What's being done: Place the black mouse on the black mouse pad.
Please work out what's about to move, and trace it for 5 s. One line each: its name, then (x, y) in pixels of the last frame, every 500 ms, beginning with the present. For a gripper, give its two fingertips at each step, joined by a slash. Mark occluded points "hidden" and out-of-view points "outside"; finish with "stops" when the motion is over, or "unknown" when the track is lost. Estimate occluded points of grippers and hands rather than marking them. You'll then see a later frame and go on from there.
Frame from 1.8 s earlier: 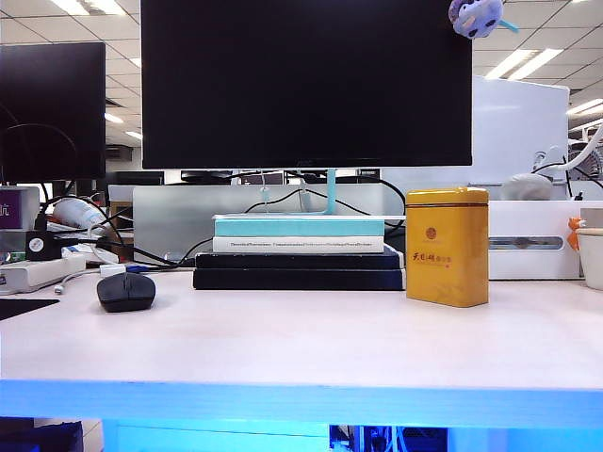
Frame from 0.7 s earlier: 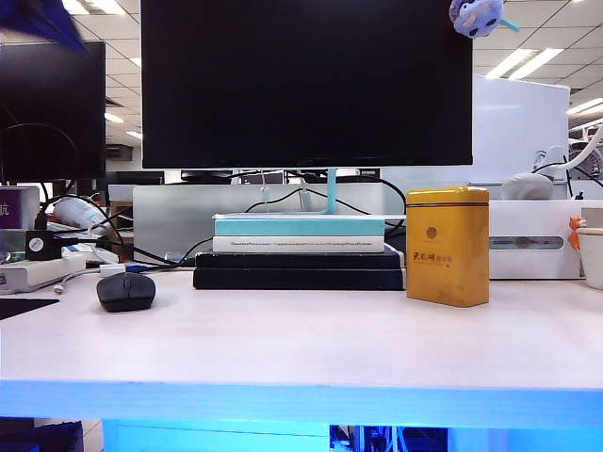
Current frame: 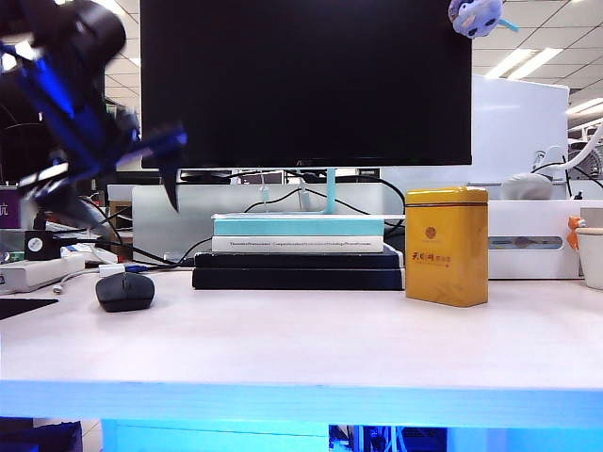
black computer mouse: (126, 292) (126, 292) (126, 292) (126, 292) (126, 292) (124, 292) (129, 272) (135, 248) (53, 222) hidden hidden
left gripper: (107, 235)/(177, 212) (101, 264)/(168, 243) (93, 283)/(164, 263) (88, 296)/(161, 277) (85, 305)/(158, 287) (95, 305)/(156, 289) (105, 283)/(161, 273) (112, 257)/(167, 252) (31, 221)/(82, 227) (0, 215)/(20, 222) outside

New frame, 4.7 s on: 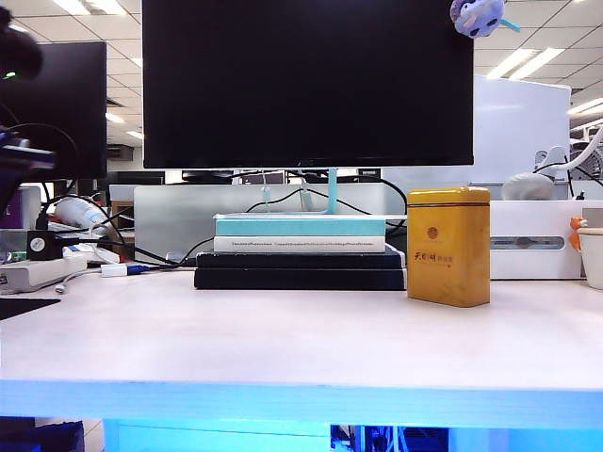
right gripper: outside outside outside outside outside outside outside (562, 43)/(601, 52) (575, 140)/(601, 151) (585, 221)/(601, 236) outside

